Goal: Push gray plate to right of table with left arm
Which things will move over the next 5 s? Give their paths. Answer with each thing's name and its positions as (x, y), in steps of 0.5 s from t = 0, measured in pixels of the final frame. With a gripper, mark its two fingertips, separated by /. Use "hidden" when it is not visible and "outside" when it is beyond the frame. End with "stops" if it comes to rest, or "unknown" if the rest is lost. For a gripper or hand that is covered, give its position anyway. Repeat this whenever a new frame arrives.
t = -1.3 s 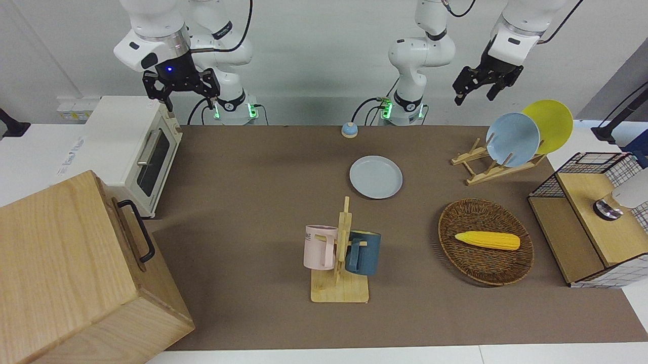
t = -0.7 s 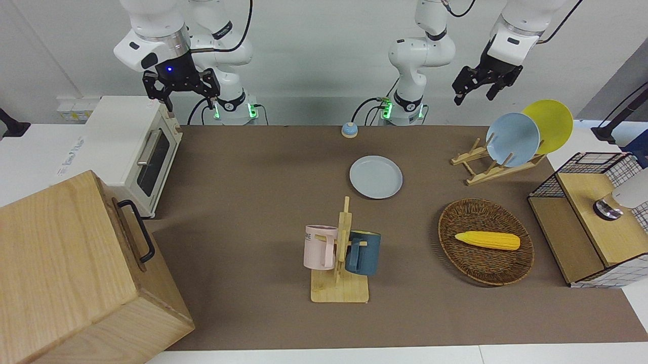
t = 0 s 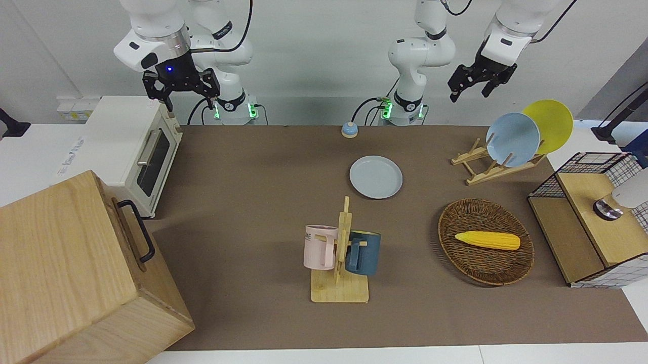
gray plate: (376, 177) (376, 177) (376, 177) (376, 177) (376, 177) (375, 177) (374, 177) (363, 178) (331, 179) (299, 175) (284, 173)
robot's left gripper: (454, 99)/(483, 94) (431, 104)/(459, 101) (416, 122)/(442, 119) (405, 145)/(429, 142) (390, 166)/(412, 164) (392, 169)/(406, 167) (397, 170)/(398, 170) (386, 172)/(387, 172) (356, 170)/(357, 170) (317, 166)/(318, 166) (298, 163)/(307, 161)

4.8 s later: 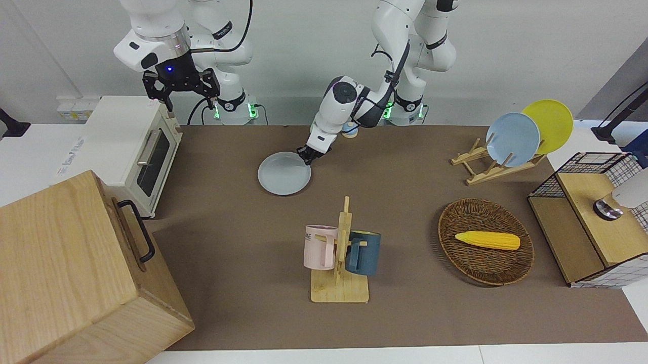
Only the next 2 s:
robot's left gripper: (306, 163)/(307, 163) (298, 164)/(320, 161) (354, 174)/(379, 170) (414, 154)/(442, 153) (445, 119)/(475, 118)

